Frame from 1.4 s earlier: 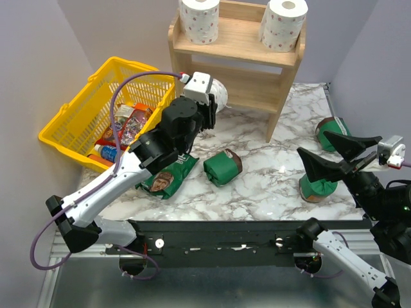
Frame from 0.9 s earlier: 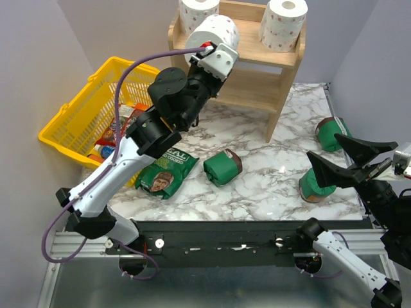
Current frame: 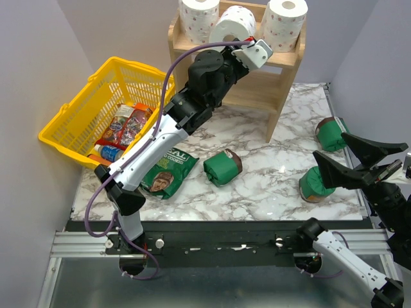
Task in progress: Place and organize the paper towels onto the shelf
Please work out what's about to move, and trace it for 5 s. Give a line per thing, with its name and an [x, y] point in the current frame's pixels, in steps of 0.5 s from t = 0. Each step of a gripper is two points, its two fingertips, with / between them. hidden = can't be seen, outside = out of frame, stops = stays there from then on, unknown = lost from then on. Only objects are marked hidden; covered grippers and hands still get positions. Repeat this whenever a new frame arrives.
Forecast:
white dotted paper roll: [232, 28] [233, 28] [233, 27] [234, 26] [238, 20] [243, 17] stops
robot's left gripper: [235, 43]/[242, 50] [236, 40]/[243, 47] [238, 41]/[246, 50] [235, 28]/[247, 41] [234, 11]/[249, 23] outside/[257, 15] [222, 18]/[250, 38] [176, 114]/[201, 126] [173, 139]/[195, 151] [167, 145]/[189, 158] [149, 142]/[174, 152]
robot's right gripper: [316, 149]/[341, 131] [313, 147]/[338, 129] [313, 147]/[339, 129] [314, 147]/[340, 129] [311, 145]/[338, 127] [297, 140]/[323, 123] [292, 142]/[316, 126] [270, 154]/[289, 143] [244, 138]/[261, 133] [229, 162]/[244, 157] [206, 169]/[225, 158]

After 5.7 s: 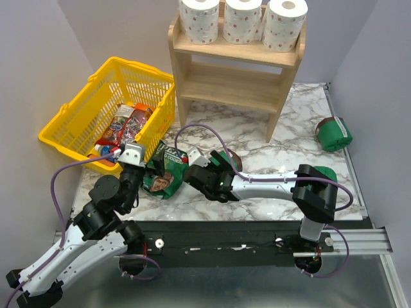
green wrapped paper roll: [223, 167] [225, 167] [228, 166] [230, 167] [231, 168] [231, 167] [231, 166] [235, 142] [246, 106] [255, 92] [261, 84]
robot's right gripper: [208, 174]/[224, 161] [219, 166]/[226, 161] [227, 161]/[237, 158] [230, 160]/[246, 159] [215, 164]/[230, 152] [216, 175]/[228, 164] [222, 172]/[228, 166] [222, 139]/[227, 130] [238, 111]/[242, 103] [246, 102]/[251, 94] [249, 95]/[256, 82]

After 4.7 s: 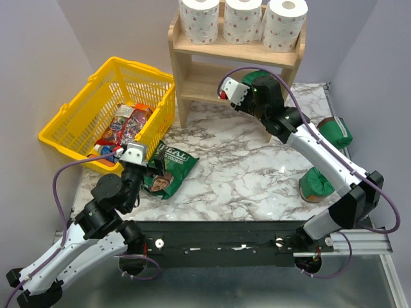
green wrapped paper roll: [258, 89] [262, 81] stops
green wrapped paper roll: [318, 184] [318, 184] [318, 184] [318, 184] [318, 184] [318, 184] [317, 184] [314, 183] [303, 174] [288, 165] [285, 164]
robot's left gripper: [137, 141]/[164, 148] [139, 141]/[165, 148] [138, 141]/[165, 148] [137, 141]/[164, 148] [139, 141]/[166, 149] [146, 141]/[172, 150] [151, 142]/[176, 151] [156, 143]/[179, 153] [155, 143]/[179, 153] [153, 143]/[177, 153] [151, 142]/[175, 152]
robot's right gripper: [248, 100]/[253, 92] [248, 92]/[257, 78] [250, 99]/[261, 85] [254, 138]/[270, 134] [291, 161]/[307, 168] [312, 164]/[327, 175] [309, 160]/[325, 172] [305, 168]/[321, 178] [299, 164]/[310, 169] [245, 151]/[256, 146] [262, 152]/[283, 149]

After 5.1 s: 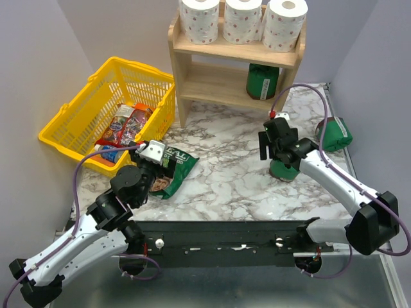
green wrapped paper roll: [285, 164] [285, 164] [283, 163] [269, 160] [268, 159] [268, 159] [268, 159] [266, 160] [256, 140] [243, 95] [231, 84]
robot's right gripper: [266, 153]/[288, 150] [270, 154]/[293, 154] [271, 160]/[287, 159] [253, 153]/[261, 147] [243, 133]/[260, 123] [251, 156]/[271, 148] [250, 163]/[269, 156] [254, 160]/[265, 155] [246, 138]/[253, 130] [229, 101]/[234, 91] [219, 96]/[224, 85]

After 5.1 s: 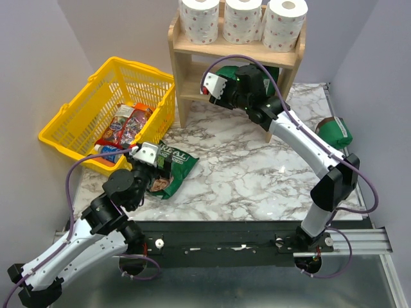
green wrapped paper roll: [230, 84] [229, 78] [228, 78] [233, 77] [236, 76] stops
robot's left gripper: [147, 143]/[172, 152] [146, 143]/[171, 152] [146, 143]/[171, 152] [146, 143]/[171, 152] [147, 143]/[172, 152] [148, 143]/[173, 152] [148, 143]/[173, 152] [151, 143]/[176, 153] [155, 143]/[179, 153] stops
robot's right gripper: [219, 96]/[224, 85] [220, 87]/[228, 68] [208, 87]/[213, 75] [213, 89]/[217, 80] [208, 95]/[214, 82] [238, 125]/[257, 114] [307, 124]/[330, 132] [337, 129]/[351, 146] [334, 130]/[344, 146] [333, 128]/[341, 143] [330, 127]/[335, 137]

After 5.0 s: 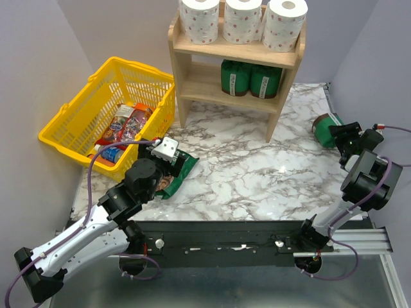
green wrapped paper roll: [329, 130] [328, 130] [328, 130] [328, 130] [328, 130] [328, 129] [327, 128] [323, 127] [315, 136] [315, 144] [314, 144]
robot's right gripper: [330, 127]/[335, 137] [331, 121]/[338, 129] [322, 126]/[336, 138] [324, 128]/[335, 144] [326, 123]/[336, 139] [326, 123]/[334, 139] [324, 124]/[332, 138] [321, 123]/[326, 131] [311, 128]/[319, 134] [307, 137]/[322, 148] [317, 129]/[337, 139]

